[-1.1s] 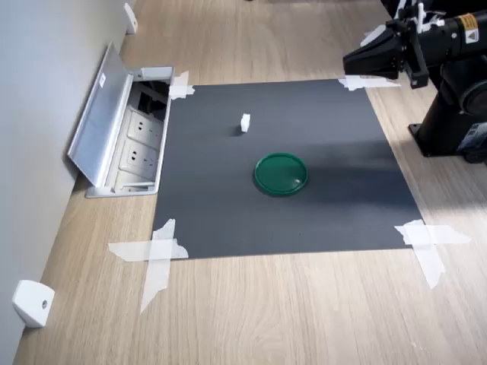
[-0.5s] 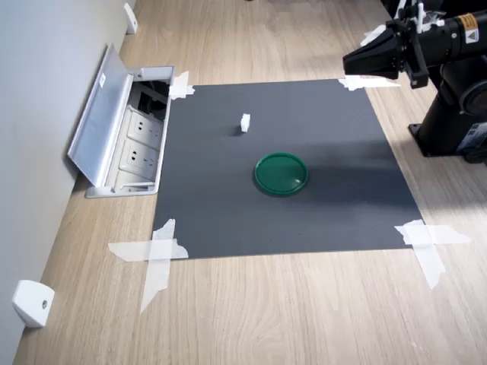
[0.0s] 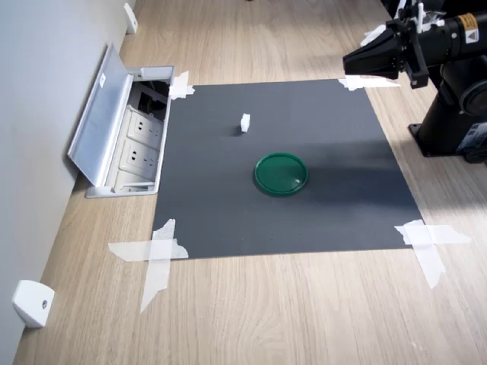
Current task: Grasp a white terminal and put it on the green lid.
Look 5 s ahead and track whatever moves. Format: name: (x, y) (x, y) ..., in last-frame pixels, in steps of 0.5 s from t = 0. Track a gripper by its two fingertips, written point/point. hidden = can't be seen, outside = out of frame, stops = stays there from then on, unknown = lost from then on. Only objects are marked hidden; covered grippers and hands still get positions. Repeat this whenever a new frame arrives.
gripper: (347, 68)/(347, 68) (347, 68)/(347, 68) (347, 68)/(347, 68) (341, 56)/(341, 56) (331, 68)/(331, 68) (291, 94)/(290, 93) (271, 118)/(263, 99) (261, 119)/(252, 97) (258, 123)/(249, 103) (253, 132)/(244, 112) (250, 135)/(242, 116)

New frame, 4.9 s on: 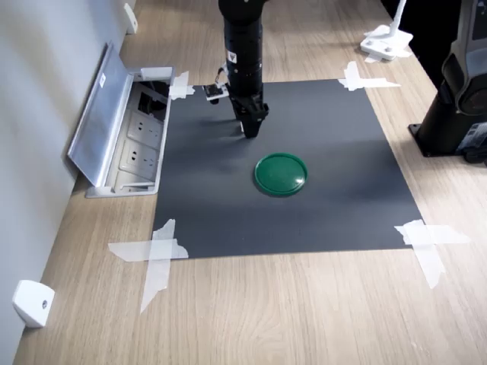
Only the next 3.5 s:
white terminal block: (245, 123) hidden hidden hidden hidden hidden (281, 161) (281, 161)
gripper: (251, 134)/(242, 114) (246, 130)/(242, 120) (249, 141)/(242, 130) (285, 162)/(276, 151) (283, 165)/(274, 154) (287, 169)/(273, 152) (271, 147)/(258, 129) (240, 46)/(239, 46)

